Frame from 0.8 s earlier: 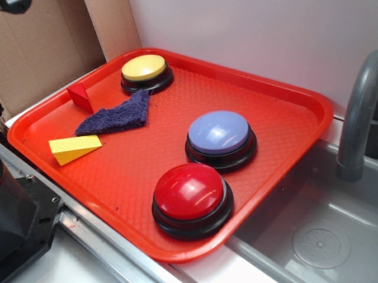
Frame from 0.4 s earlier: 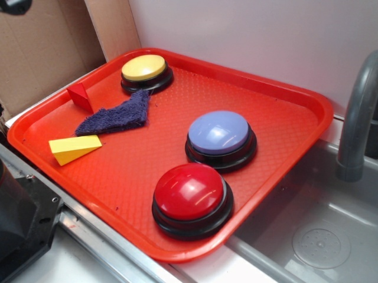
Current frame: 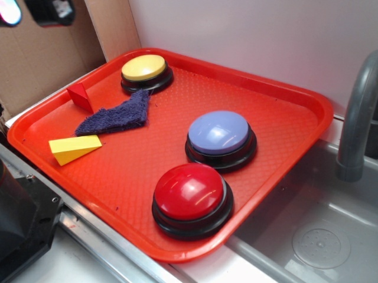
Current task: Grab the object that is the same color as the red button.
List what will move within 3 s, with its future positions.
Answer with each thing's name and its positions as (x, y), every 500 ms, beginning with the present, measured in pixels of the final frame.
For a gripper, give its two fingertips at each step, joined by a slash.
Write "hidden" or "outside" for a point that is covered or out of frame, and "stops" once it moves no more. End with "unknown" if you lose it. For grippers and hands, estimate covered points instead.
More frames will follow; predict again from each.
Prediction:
red triangular block: (80, 97) (80, 97) (80, 97) (80, 97) (82, 88) (83, 75) (84, 63)
robot's right gripper: (15, 26)/(58, 25) (47, 53)/(94, 41) (62, 81)/(103, 66) (67, 105)/(103, 88) (67, 111)/(96, 96) (71, 109)/(91, 99) (83, 71)/(107, 66)

